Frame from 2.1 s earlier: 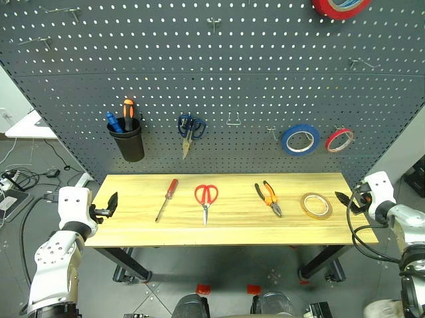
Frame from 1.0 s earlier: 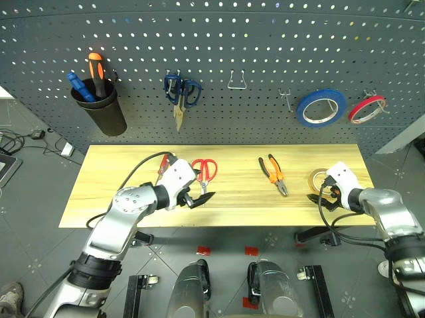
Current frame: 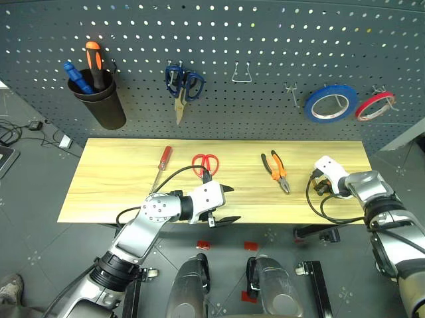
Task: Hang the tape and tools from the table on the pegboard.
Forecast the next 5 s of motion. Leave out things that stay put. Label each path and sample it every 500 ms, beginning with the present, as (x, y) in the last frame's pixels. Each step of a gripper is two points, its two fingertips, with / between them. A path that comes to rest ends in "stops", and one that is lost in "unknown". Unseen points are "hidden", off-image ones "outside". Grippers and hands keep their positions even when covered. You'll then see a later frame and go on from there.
yellow tape roll: (325, 180) (314, 172) (292, 111) (279, 107) stops
orange and black pliers: (276, 171) (273, 169) (272, 169) (271, 169) (270, 168) (270, 167) (271, 165) (237, 88) (213, 32) (218, 37) (226, 52)
red-handled scissors: (205, 173) (203, 172) (202, 173) (201, 173) (199, 173) stops
red-handled screwdriver: (161, 168) (157, 168) (157, 169) (156, 169) (155, 170) (155, 170) (153, 170) stops
left gripper: (241, 217)/(234, 189) (244, 184)/(230, 161) (237, 162)/(220, 140) (234, 178)/(219, 154) (215, 208)/(207, 182) (215, 211)/(207, 184) (218, 207)/(208, 182) (202, 173)/(182, 154) (193, 143)/(167, 129) (197, 131)/(171, 119) (199, 130)/(173, 118)
right gripper: (315, 188)/(322, 184) (298, 187)/(303, 183) (275, 135)/(282, 126) (263, 140)/(277, 126) (260, 170)/(280, 159) (260, 174)/(278, 164) (267, 170)/(275, 166) (230, 98)/(242, 92) (206, 47)/(220, 41) (214, 54)/(227, 49) (216, 76)/(238, 69)

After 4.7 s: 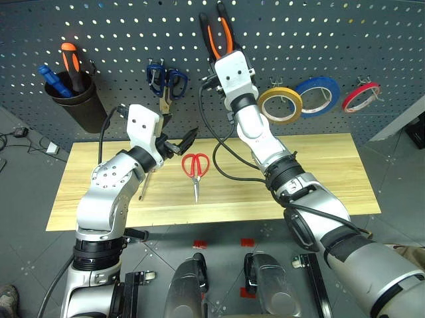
yellow tape roll: (280, 105) (280, 105) (280, 105) (280, 106) (283, 107) (281, 107) (277, 106) (277, 105) (277, 105) (273, 104) (279, 95)
orange and black pliers: (220, 42) (230, 58) (231, 60) (234, 61) (235, 63) (233, 63) (228, 61) (227, 61) (225, 61) (224, 60) (226, 46)
red-handled scissors: (196, 173) (197, 172) (198, 172) (199, 172) (201, 171) (201, 174) (187, 151) (166, 115) (160, 100) (160, 97) (152, 86)
red-handled screwdriver: (150, 171) (151, 170) (152, 170) (155, 168) (156, 168) (154, 169) (150, 170) hidden hidden (147, 170) (143, 165)
left gripper: (199, 127)/(172, 115) (200, 131)/(174, 120) (202, 164)/(175, 156) (208, 190)/(179, 185) (203, 184)/(189, 182) (200, 183)/(195, 182) (183, 163)/(178, 162) (162, 132)/(157, 131) (171, 143)/(146, 140) (159, 168)/(124, 164) (158, 162)/(126, 159)
right gripper: (216, 59)/(230, 54) (216, 87)/(244, 79) (224, 136)/(247, 123) (226, 177)/(246, 159) (228, 182)/(247, 163) (230, 181)/(249, 159) (226, 171)/(249, 142) (216, 153)/(243, 122) (210, 150)/(237, 121) (197, 168)/(219, 146) (185, 170)/(208, 147)

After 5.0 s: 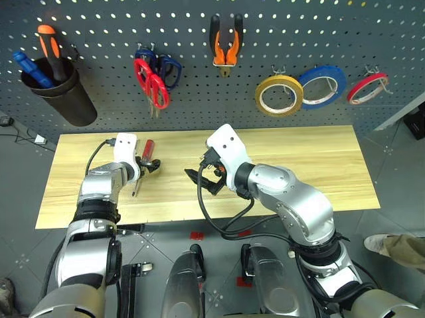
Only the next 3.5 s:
yellow tape roll: (279, 95) (275, 95) (272, 105) (272, 116) (268, 118) (261, 117) (256, 117) (256, 122)
orange and black pliers: (226, 46) (222, 45) (224, 60) (228, 76) (222, 79) (214, 80) (211, 82) (215, 88)
red-handled scissors: (152, 86) (150, 86) (158, 96) (169, 106) (166, 109) (160, 110) (156, 112) (162, 115)
red-handled screwdriver: (143, 165) (140, 174) (117, 148) (58, 68) (51, 33) (75, 68) (83, 93) (95, 98)
left gripper: (158, 162)/(126, 159) (151, 169)/(137, 166) (128, 144)/(113, 143) (68, 57)/(48, 58) (59, 20)/(40, 21) (72, 33)/(34, 34) (105, 86)/(60, 87) (130, 145)/(91, 147)
right gripper: (185, 170)/(208, 147) (181, 178)/(200, 149) (188, 173)/(205, 139) (185, 151)/(205, 119) (173, 141)/(197, 110) (168, 143)/(193, 113) (181, 152)/(205, 123) (222, 162)/(246, 144)

